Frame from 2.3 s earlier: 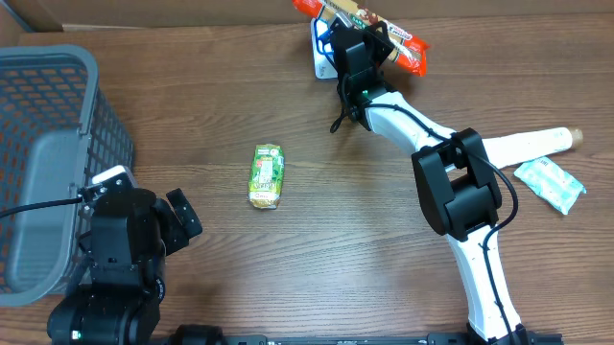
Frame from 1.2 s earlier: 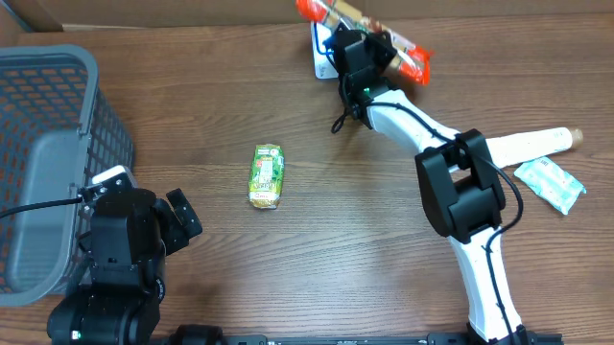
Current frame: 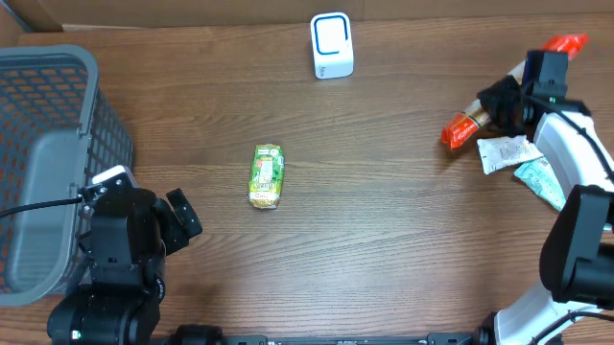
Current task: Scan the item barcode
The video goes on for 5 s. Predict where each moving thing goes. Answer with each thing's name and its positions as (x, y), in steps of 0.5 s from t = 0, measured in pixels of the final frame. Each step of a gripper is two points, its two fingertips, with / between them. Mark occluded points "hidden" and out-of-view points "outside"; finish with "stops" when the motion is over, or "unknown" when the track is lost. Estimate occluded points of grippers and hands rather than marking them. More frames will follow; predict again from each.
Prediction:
spaghetti packet with orange ends: (513, 90) (506, 121) stops
green snack pouch: (266, 176) (266, 176) (266, 176) (266, 176) (266, 176) (266, 176) (267, 176) (292, 176) (347, 164) (354, 174) (356, 177)
robot's right gripper: (489, 100)/(492, 104) (494, 129)/(515, 161) (395, 97)/(428, 110) (262, 157)/(294, 151) (268, 171)/(296, 169) (275, 173)/(292, 171) (278, 170)/(280, 170) (301, 170)/(301, 170) (366, 159)/(366, 159) (337, 178)/(355, 161) (343, 176)/(385, 161)

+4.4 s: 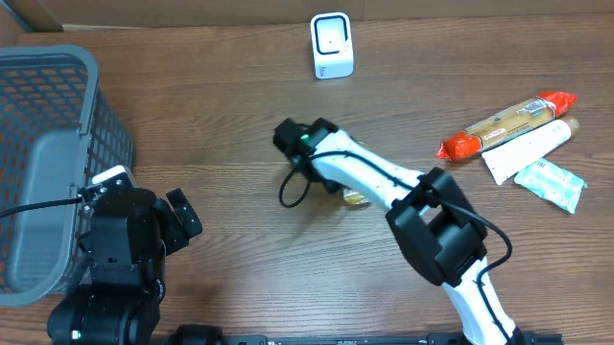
green snack pouch: (354, 173) (355, 177) (357, 180) (360, 179) (367, 171) (370, 168) (371, 168) (369, 167) (369, 167) (369, 167) (373, 162)
robot's right gripper: (355, 171)/(362, 164) (333, 181)/(372, 159) (345, 204)/(382, 193) (365, 199)/(383, 194) (373, 178)/(387, 170) (335, 202)/(360, 179) (362, 180)/(390, 163) (358, 153)/(393, 148) (380, 175)/(408, 179) (377, 186)/(388, 188) (386, 179)/(387, 179)

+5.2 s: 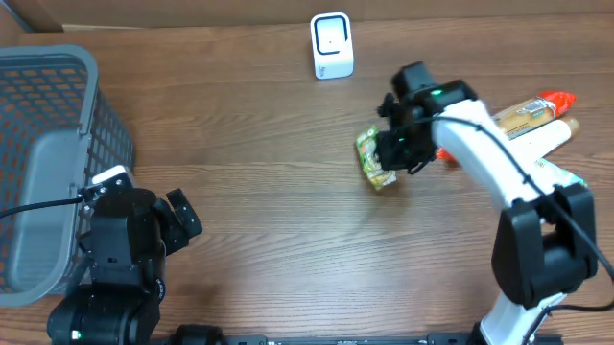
green snack pouch: (376, 158) (366, 172) (365, 174) (365, 174) (363, 175) (360, 178) (360, 179) (357, 191) (358, 191) (357, 189) (347, 161)
robot's right gripper: (387, 167)/(387, 167) (356, 206)/(358, 205) (344, 154)/(378, 145) (369, 176)/(404, 173) (366, 192)/(389, 188) (366, 201)/(366, 201) (370, 191)/(371, 190) (353, 192)/(394, 172) (347, 218)/(380, 192) (366, 212)/(377, 204) (354, 192)/(359, 189)

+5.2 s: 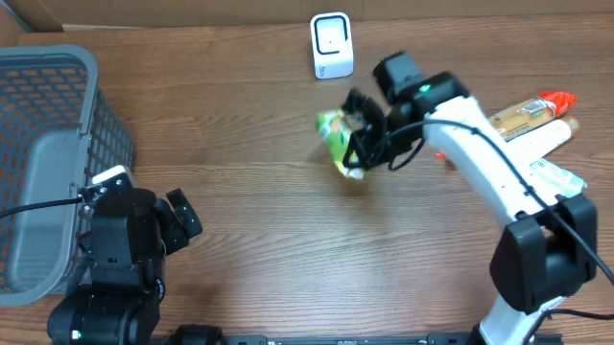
green snack pouch: (341, 143) (349, 109) (345, 88) (326, 34) hidden hidden (349, 13) (348, 16) (363, 25) (459, 19) hidden
robot's right gripper: (347, 165)/(351, 164) (354, 134)/(355, 133) (350, 114)/(351, 113) (335, 63)/(339, 61) (354, 21)/(357, 19) (357, 27)/(358, 24) (370, 26)/(371, 24) (369, 26)/(371, 24) (361, 47)/(362, 45) (462, 49)/(466, 49) (525, 140)/(527, 143)

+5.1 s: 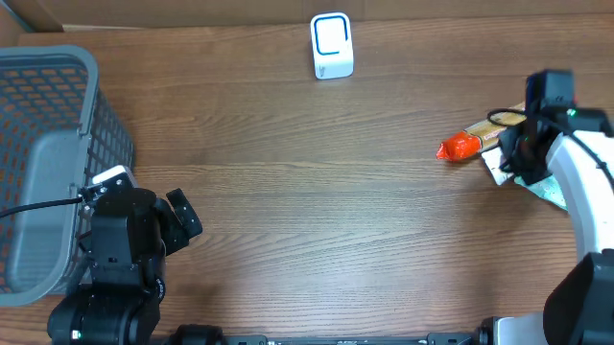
robot's right gripper: (516, 159)/(519, 163) (523, 149)/(541, 185) (505, 113)/(543, 150) (507, 129)/(556, 157) (504, 137)/(554, 164) (497, 146)/(552, 164) (533, 117)/(598, 134) (484, 147)/(547, 143) (452, 191)/(507, 183) (445, 199)/(498, 190) (445, 199)/(498, 190)

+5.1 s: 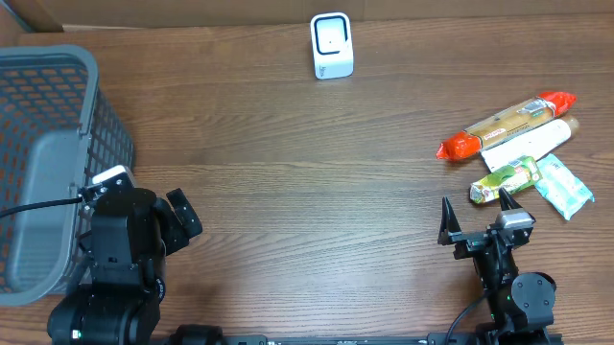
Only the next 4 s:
robot's left gripper: (119, 225)/(175, 197) (117, 226)/(174, 197) (127, 172)/(191, 165) (148, 203)/(204, 199) (160, 204)/(214, 203) stops

